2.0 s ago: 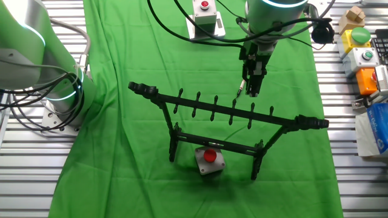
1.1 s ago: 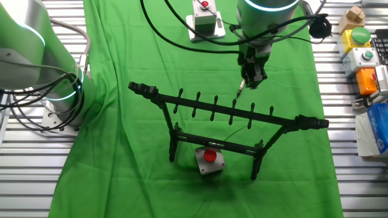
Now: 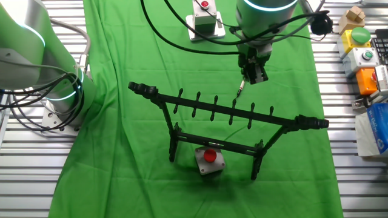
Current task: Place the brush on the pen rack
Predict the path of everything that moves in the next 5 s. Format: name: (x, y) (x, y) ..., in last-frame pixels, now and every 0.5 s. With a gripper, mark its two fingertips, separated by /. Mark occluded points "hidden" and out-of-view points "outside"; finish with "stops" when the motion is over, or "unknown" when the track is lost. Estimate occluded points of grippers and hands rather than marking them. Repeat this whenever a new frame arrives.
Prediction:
gripper: (247, 78)/(247, 78) (247, 78)/(247, 78) (247, 78)/(247, 78) (247, 78)/(247, 78) (247, 78)/(247, 78) (247, 78)/(247, 78) (247, 78)/(247, 78) (246, 78)/(246, 78) (246, 78)/(246, 78) (259, 67)/(259, 67) (265, 51)/(265, 51)

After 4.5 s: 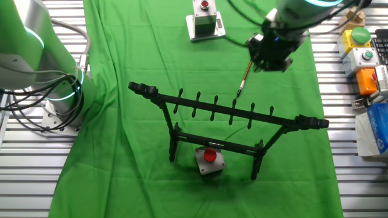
gripper: (256, 70)/(256, 70) (263, 54)/(263, 54) (266, 47)/(266, 47) (265, 47)/(265, 47) (264, 48)/(264, 48) (264, 48)/(264, 48) (263, 46)/(267, 48) (250, 48)/(261, 54) (252, 54)/(258, 56) stops

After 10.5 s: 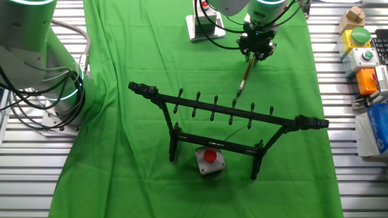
red-handled calligraphy brush: (249, 69) (248, 68) (253, 62) (258, 56) (261, 54) (262, 54) (261, 53) (261, 53) (259, 54) (249, 58) (240, 63)
gripper: (249, 59)/(254, 61) (251, 59)/(253, 60) (255, 54)/(256, 54) (260, 50)/(261, 51) (263, 46)/(265, 47) (264, 45)/(266, 46) (265, 45)/(266, 46) (265, 45)/(266, 46) (265, 48)/(267, 48) (259, 55)/(261, 55) (247, 57)/(249, 58)

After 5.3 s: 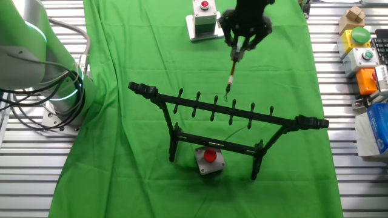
red-handled calligraphy brush: (234, 65) (234, 65) (234, 65) (232, 67) (230, 69) (227, 69) (227, 69) (227, 68) (229, 65) (231, 55) (225, 59)
gripper: (236, 57)/(238, 58) (236, 57)/(238, 57) (237, 56)/(239, 57) (236, 56)/(238, 57) (237, 56)/(239, 57) (237, 55)/(239, 56) (236, 56)/(238, 57) (236, 55)/(238, 56) (235, 52)/(237, 52) (230, 51)/(232, 51) (226, 54)/(229, 54)

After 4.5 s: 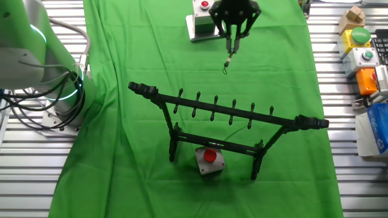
red-handled calligraphy brush: (231, 55) (225, 59) (222, 62) (224, 60) (226, 59) (226, 61) (226, 63) (227, 69) (228, 74) stops
gripper: (232, 51)/(234, 51) (226, 54)/(228, 54) (226, 55)/(228, 55) (227, 54)/(229, 54) (227, 54)/(229, 54) (227, 56)/(229, 56) (227, 59)/(229, 58) (228, 63)/(230, 62) (228, 68)/(230, 68) stops

